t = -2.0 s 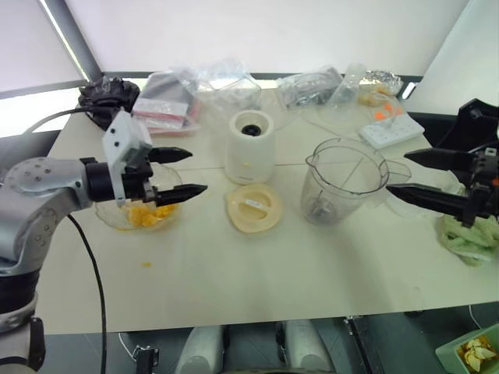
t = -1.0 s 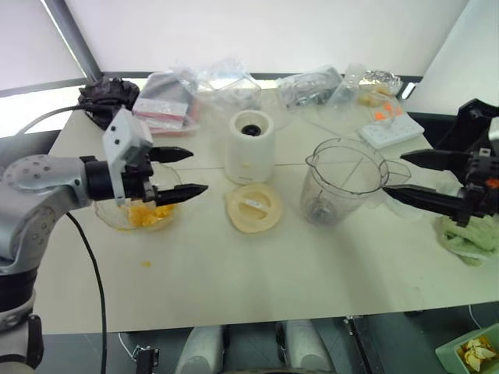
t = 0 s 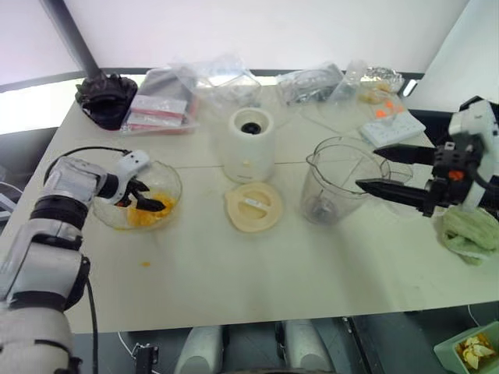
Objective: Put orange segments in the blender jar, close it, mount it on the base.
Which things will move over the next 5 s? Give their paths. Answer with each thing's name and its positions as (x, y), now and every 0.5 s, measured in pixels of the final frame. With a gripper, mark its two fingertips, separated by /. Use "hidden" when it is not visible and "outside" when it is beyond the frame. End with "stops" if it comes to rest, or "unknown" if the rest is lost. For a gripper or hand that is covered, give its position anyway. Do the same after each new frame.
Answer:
orange segment: (164, 204) (165, 203) (165, 201) (163, 198) (161, 193) (163, 196) (165, 198) (165, 196) (165, 192) (162, 177) (177, 128)
left gripper: (150, 189)/(165, 207) (160, 193)/(173, 206) (161, 193)/(172, 201) (154, 185)/(164, 189) (152, 179)/(161, 184) (156, 184)/(164, 187) (159, 189)/(167, 192) (164, 192)/(172, 195) (161, 188)/(166, 191) (161, 174)/(166, 176) (178, 126)/(182, 129)
right gripper: (373, 151)/(356, 182) (366, 152)/(349, 182) (368, 150)/(350, 181) (367, 148)/(349, 179) (365, 148)/(347, 179) (362, 148)/(344, 178) (361, 147)/(342, 178) (361, 150)/(342, 180) (361, 150)/(342, 179) (364, 150)/(345, 179) (365, 150)/(345, 180)

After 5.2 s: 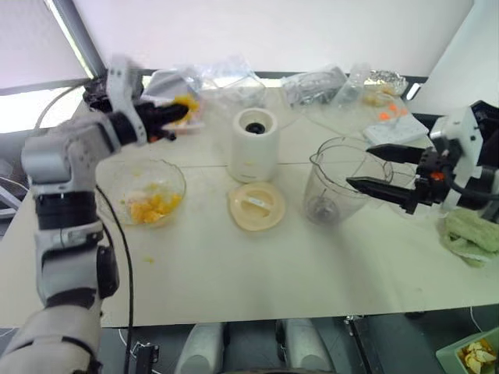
orange segment: (183, 109) (281, 83) (349, 141) (363, 162) (351, 154) (357, 150) (341, 174) (324, 198) (326, 198) (326, 198) (322, 198)
left gripper: (184, 107)/(189, 110) (277, 74)/(283, 83) (342, 119)/(350, 139) (349, 136)/(364, 160) (333, 141)/(353, 152) (344, 141)/(359, 148) (333, 136)/(352, 143) (323, 131)/(344, 137) (283, 128)/(299, 149) (258, 178)/(268, 209) (258, 187)/(270, 218)
right gripper: (366, 150)/(345, 180) (393, 169)/(364, 195) (427, 191)/(386, 212) (435, 193)/(390, 214) (425, 189)/(381, 211) (428, 195)/(384, 215) (427, 194)/(382, 214) (426, 193)/(381, 213) (470, 201)/(434, 213) (497, 211)/(477, 214) (493, 210)/(471, 211)

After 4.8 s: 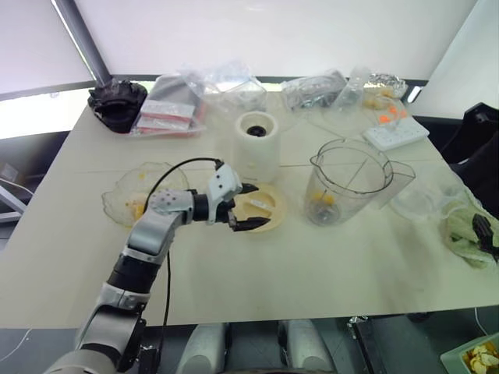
left gripper: (259, 189)/(271, 220) (257, 184)/(270, 214) (259, 180)/(272, 211) (260, 173)/(271, 206) (258, 172)/(271, 205) (257, 171)/(270, 203) (257, 171)/(270, 203) (257, 171)/(269, 203) (259, 172)/(272, 205) (262, 174)/(274, 207) (264, 175)/(276, 208)
right gripper: (497, 213)/(476, 214) (485, 205)/(463, 206) (474, 197)/(451, 200) (465, 195)/(443, 198) (465, 189)/(448, 192) (460, 184)/(446, 198) (462, 189)/(445, 201) (461, 196)/(452, 201) (460, 201)/(452, 203) (460, 205)/(453, 205) (456, 209)/(448, 209)

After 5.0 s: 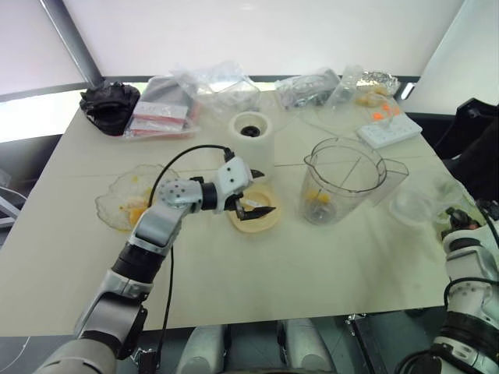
clear plastic measuring cup: (426, 198) (426, 198) (426, 198) (426, 198) (428, 198) (434, 198) (441, 195) (443, 186) (446, 177) (450, 153) (457, 111)
left gripper: (264, 175)/(276, 208) (265, 176)/(277, 209) (265, 175)/(277, 209) (264, 175)/(276, 210) (263, 175)/(274, 209) (263, 175)/(274, 209) (263, 175)/(274, 208) (263, 174)/(274, 208) (263, 173)/(275, 207) (264, 170)/(277, 203) (266, 164)/(279, 197)
right gripper: (456, 209)/(448, 209) (466, 207)/(447, 207) (473, 203)/(452, 205) (471, 198)/(454, 202) (465, 199)/(453, 205) (466, 203)/(458, 208) (468, 203)/(460, 207) (470, 195)/(462, 199) (471, 188)/(463, 190) (479, 164)/(472, 166) (492, 120)/(490, 126)

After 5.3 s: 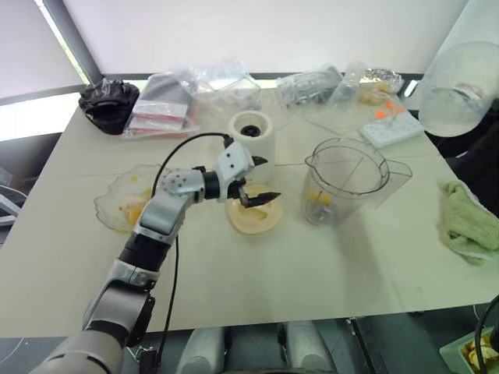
clear plastic measuring cup: (460, 89) (439, 114) (420, 128) (411, 134) (407, 137) (428, 138) (459, 140) (444, 175) (434, 191) (429, 191) (424, 192)
right gripper: (497, 97)/(497, 105) (487, 95)/(482, 104) (460, 103)/(456, 113) (450, 106)/(446, 115) (444, 107)/(441, 115) (464, 125)/(460, 132) (495, 149)/(488, 154) (473, 183)/(466, 186) (461, 197)/(453, 199) (455, 200)/(448, 201) (463, 200)/(445, 200)

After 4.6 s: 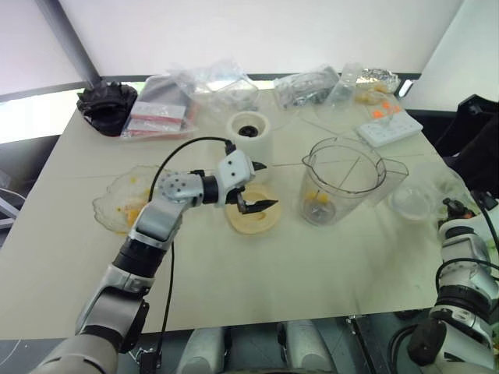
cream blender lid: (254, 209) (254, 209) (254, 209) (254, 209) (257, 209) (259, 209) (260, 209) (258, 204) (256, 198) (253, 192) (249, 186)
white blender base: (250, 149) (250, 149) (250, 149) (250, 149) (254, 148) (257, 148) (257, 148) (258, 147) (258, 146) (258, 144) (259, 141)
left gripper: (267, 167)/(278, 201) (269, 167)/(281, 200) (269, 168)/(281, 201) (255, 173)/(259, 206) (257, 188)/(256, 207) (257, 197)/(256, 212) (262, 200)/(263, 213) (261, 196)/(263, 207) (258, 190)/(260, 201) (256, 184)/(258, 194) (252, 179)/(255, 190)
right gripper: (454, 201)/(446, 201) (467, 199)/(444, 200) (473, 213)/(448, 213) (475, 225)/(435, 225) (431, 220)/(391, 232) (385, 228)/(351, 251) (381, 225)/(346, 249) (387, 216)/(357, 233) (393, 206)/(370, 215) (399, 196)/(382, 198) (393, 190)/(380, 192)

